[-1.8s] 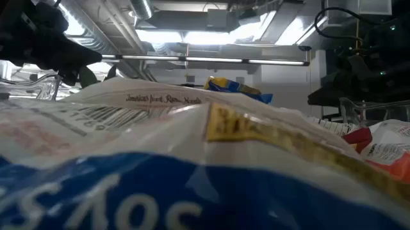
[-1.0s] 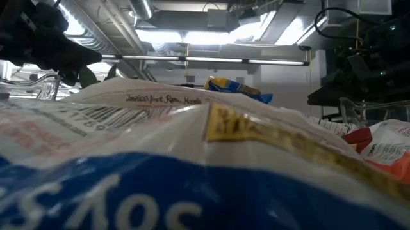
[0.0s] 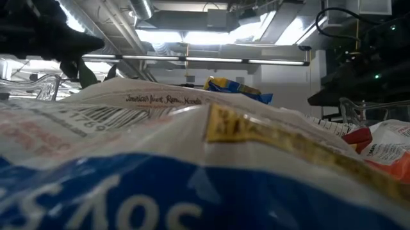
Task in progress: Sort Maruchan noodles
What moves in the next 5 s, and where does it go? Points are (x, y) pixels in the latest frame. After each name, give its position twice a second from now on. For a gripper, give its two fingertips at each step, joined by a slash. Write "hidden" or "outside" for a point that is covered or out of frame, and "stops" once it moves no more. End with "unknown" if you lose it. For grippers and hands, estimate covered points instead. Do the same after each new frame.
blue and yellow snack packet: (238, 93) (238, 93) (238, 93) (238, 93) (238, 93) (238, 93) (238, 93) (233, 94) (228, 94) hidden hidden
red Maruchan noodle packet: (334, 136) (334, 136) (334, 136) (334, 136) (334, 136) (334, 136) (334, 136) (329, 127) (323, 118) (317, 124) (317, 134)
left gripper: (104, 45)/(103, 42) (106, 34)/(105, 30) (106, 24)/(104, 20) (106, 32)/(104, 29) (113, 5)/(111, 5) (125, 0)/(122, 0) (138, 0)/(131, 0) (134, 4)/(129, 5) (131, 8)/(127, 10) stops
right gripper: (309, 104)/(307, 99) (307, 101)/(306, 95) (304, 87)/(303, 79) (304, 87)/(303, 79) (299, 55)/(301, 45) (263, 42)/(268, 31) (246, 76)/(226, 72) (242, 89)/(217, 80) (238, 102)/(208, 89) (241, 110)/(209, 96) (224, 100)/(201, 91)

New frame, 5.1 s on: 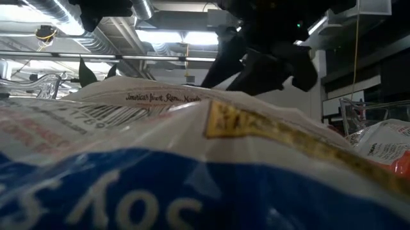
blue and yellow snack packet: hidden hidden hidden hidden hidden (204, 51) (202, 18) (201, 10) (201, 3) stops
red Maruchan noodle packet: (317, 135) (315, 119) (318, 125) (321, 131) (324, 135) stops
left gripper: (132, 10)/(129, 13) (138, 25)/(135, 27) (142, 21)/(139, 25) (146, 18)/(143, 23) (149, 16)/(146, 26) (152, 16)/(149, 35) (159, 13)/(154, 34) (170, 6)/(166, 21) (179, 0)/(176, 9) (179, 0)/(177, 8) (182, 0)/(180, 9)
right gripper: (220, 97)/(199, 90) (232, 114)/(197, 100) (228, 111)/(203, 99) (224, 107)/(208, 99) (214, 84)/(206, 79) (202, 32)/(197, 29) (202, 0)/(197, 0) outside outside outside outside

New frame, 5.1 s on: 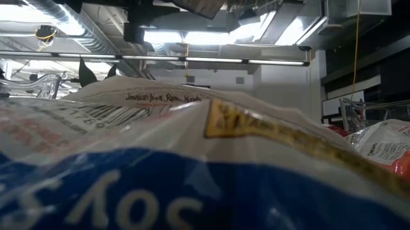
blue and yellow snack packet: (199, 1) (200, 0) (199, 0) (199, 0) (199, 0) (199, 0) (199, 11) (186, 55) hidden hidden hidden
left gripper: (183, 0)/(180, 10) (188, 0)/(186, 2) (198, 0)/(195, 1) (198, 0)/(196, 3) (198, 0)/(196, 3) (198, 1)/(196, 2) (196, 11)/(194, 15) (186, 48)/(183, 52) (181, 80)/(178, 83) (179, 96)/(175, 98) (175, 103)/(170, 105)

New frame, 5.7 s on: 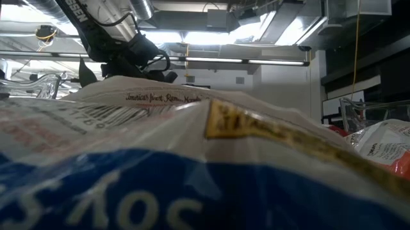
left gripper: (170, 113)/(163, 115) (177, 109)/(163, 110) (183, 98)/(164, 99) (173, 86)/(152, 82) (153, 82)/(129, 73) (131, 99)/(104, 99) (140, 131)/(104, 130) (139, 133)/(113, 132) (138, 139)/(125, 138) (136, 135)/(131, 134) (144, 107)/(140, 105)

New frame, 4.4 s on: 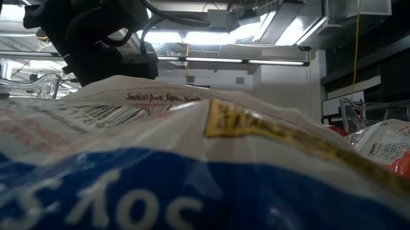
orange Maruchan noodle packet: hidden hidden (134, 80) (109, 18) (33, 5) (1, 28) hidden hidden hidden hidden hidden
left gripper: (135, 140)/(129, 139) (142, 117)/(138, 116) (147, 64)/(143, 62) (115, 0)/(111, 0) outside outside outside (45, 35)/(28, 17) (48, 56)/(35, 41) (60, 53)/(49, 39) (84, 59)/(83, 36)

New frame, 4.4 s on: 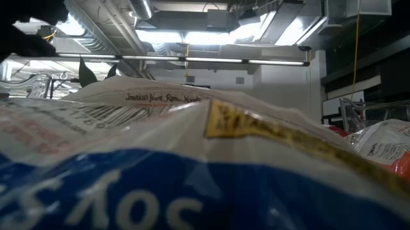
left gripper: (56, 52)/(42, 40) (79, 58)/(77, 37) (103, 64)/(111, 34) (120, 91)/(135, 52) (120, 126)/(139, 105) (129, 130)/(147, 115) (149, 125)/(167, 116) (149, 125)/(167, 116) (150, 126)/(167, 117) (148, 129)/(163, 120) (146, 131)/(159, 124)
right gripper: outside outside outside outside (205, 19)/(200, 14) (209, 13)/(204, 8) outside (163, 92)/(158, 83) (172, 117)/(161, 108) (175, 131)/(161, 122) (168, 140)/(156, 131)

